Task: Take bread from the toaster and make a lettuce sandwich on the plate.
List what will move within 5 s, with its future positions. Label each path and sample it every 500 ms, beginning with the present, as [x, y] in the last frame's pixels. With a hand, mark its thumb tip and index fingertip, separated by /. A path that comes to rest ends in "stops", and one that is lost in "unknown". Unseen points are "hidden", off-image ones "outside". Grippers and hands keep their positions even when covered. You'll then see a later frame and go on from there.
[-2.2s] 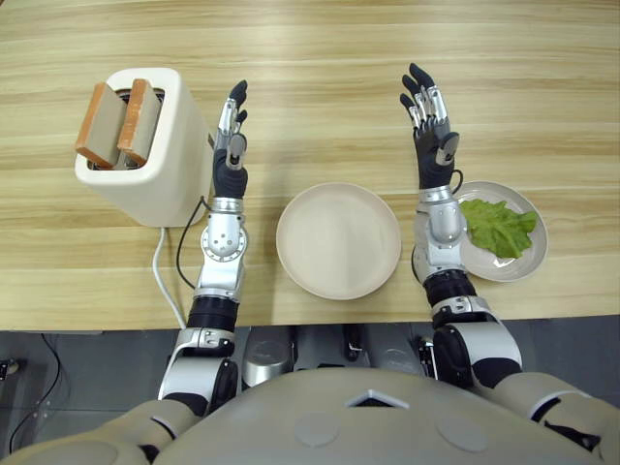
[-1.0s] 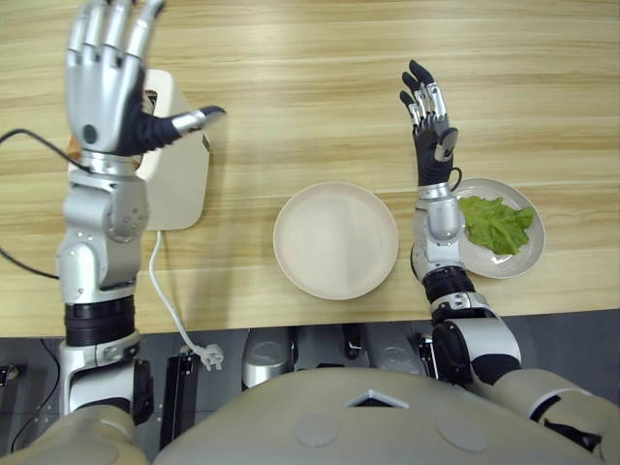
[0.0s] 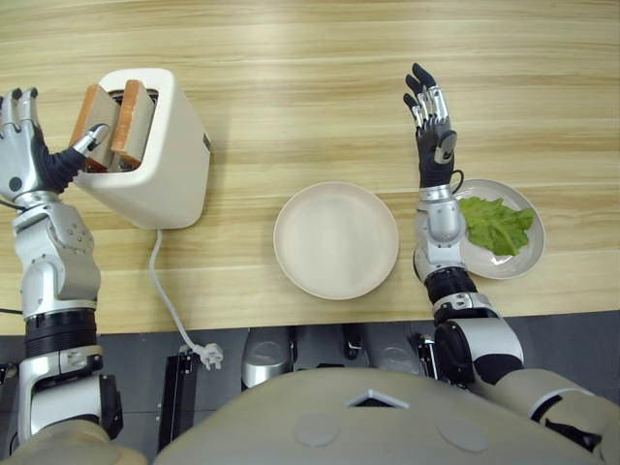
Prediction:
bread slice: [101, 127] [73, 94] [45, 62] [188, 69] [322, 171] [344, 232] stops
bread slice: [134, 123] [135, 121] [136, 119] [144, 117] [149, 116] stops
left robot hand: [106, 127]/[34, 89] [68, 87]/[22, 62] [30, 48]/[10, 35] [168, 56]/[154, 34] [309, 157]/[300, 134] [336, 215]/[332, 196] [336, 202]/[333, 177] [329, 183]/[326, 150] [323, 178]/[320, 141] [322, 180]/[317, 143] [328, 187]/[324, 152]
right robot hand: [451, 133]/[415, 64] [449, 136]/[413, 64] [446, 139]/[411, 65] [468, 128]/[439, 47] [554, 122]/[548, 25] [596, 130]/[605, 28] [592, 136]/[601, 37] [567, 156]/[586, 67] [526, 204]/[551, 134] [495, 248]/[521, 198] [509, 240]/[519, 215]

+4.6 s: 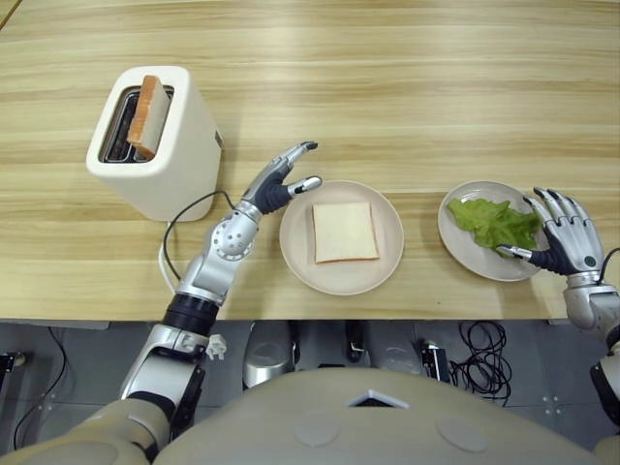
green lettuce leaf: [495, 227] [501, 223] [500, 224] [489, 216] [459, 165] [374, 185] [335, 227] [337, 227] stops
left robot hand: [322, 181]/[317, 145] [329, 188]/[325, 153] [328, 186]/[325, 152] [328, 185]/[325, 150] [324, 179]/[318, 145] [315, 166]/[308, 133] [298, 152]/[288, 121] [297, 145]/[282, 94] [295, 139]/[276, 67] [294, 132]/[270, 40] [232, 126]/[197, 62]
right robot hand: [497, 248]/[524, 198] [511, 238]/[518, 219] [514, 235]/[517, 218] [510, 218]/[511, 203] [487, 169]/[486, 153] [395, 182]/[390, 168] [347, 216]/[342, 203] [363, 205]/[355, 171] [378, 195]/[367, 139] [394, 184]/[380, 107] [397, 185]/[386, 108]

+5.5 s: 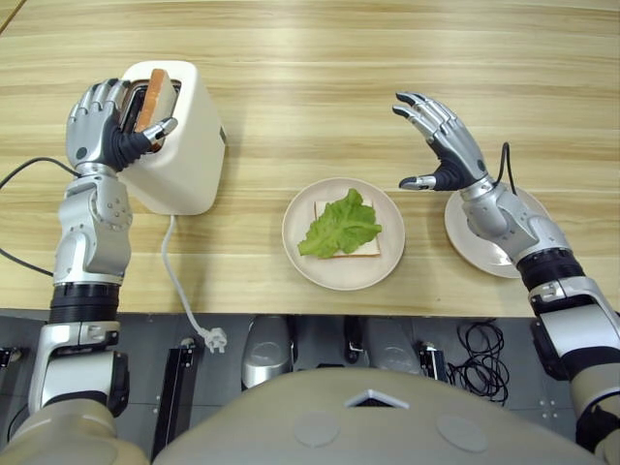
bread slice: [347, 232] [347, 232] [347, 232] [347, 232] [347, 232] [347, 232] [349, 236] [351, 242] stops
bread slice: [157, 110] [141, 84] [163, 60] [285, 114] [347, 197] [347, 210] [346, 215] [349, 223] [345, 228] [350, 227] [351, 227]
green lettuce leaf: [342, 227] [342, 227] [342, 227] [342, 227] [342, 227] [342, 227] [344, 231] [346, 237] stops
left robot hand: [175, 121]/[129, 82] [143, 91]/[113, 61] [153, 52]/[127, 24] [267, 99]/[253, 75] [334, 178]/[326, 162] [334, 192]/[327, 178] [336, 188]/[326, 179] [341, 182]/[328, 179] [324, 144]/[312, 115] [303, 143]/[305, 131] [292, 229]/[303, 219]
right robot hand: [399, 185]/[392, 108] [398, 186]/[392, 111] [402, 183]/[398, 108] [441, 167]/[442, 76] [441, 189]/[426, 104] [399, 259]/[362, 189] [381, 286]/[340, 229] [373, 294]/[334, 250] [367, 295]/[330, 253] [383, 219]/[370, 204] [409, 241]/[402, 232]

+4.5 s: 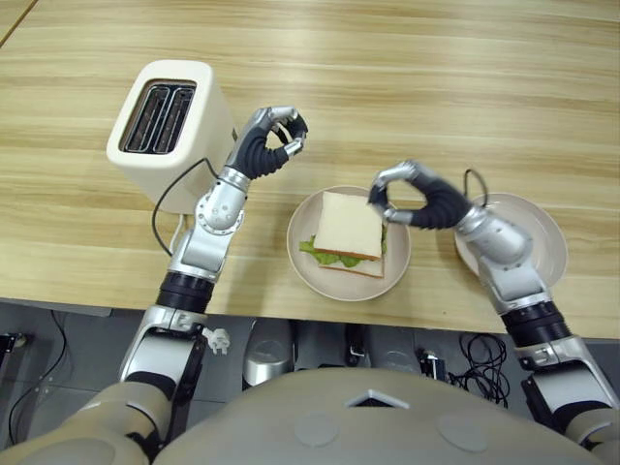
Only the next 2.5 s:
bread slice: [353, 246] [353, 246] [353, 246] [362, 215] [367, 170] [369, 151]
bread slice: [351, 227] [351, 227] [351, 227] [360, 196] [365, 150] [367, 132]
green lettuce leaf: [346, 238] [346, 238] [346, 238] [356, 207] [362, 162] [365, 144]
large beige plate: [350, 244] [350, 244] [350, 244] [360, 211] [365, 164] [367, 146]
left robot hand: [301, 143]/[304, 133] [292, 235]/[303, 225] [282, 310]/[292, 305] [308, 267]/[317, 262] [322, 223]/[329, 217] [337, 178]/[338, 160]
right robot hand: [384, 213]/[373, 201] [411, 243]/[404, 234] [418, 309]/[410, 304] [396, 287]/[386, 282] [398, 228]/[392, 222] [400, 182]/[394, 163]

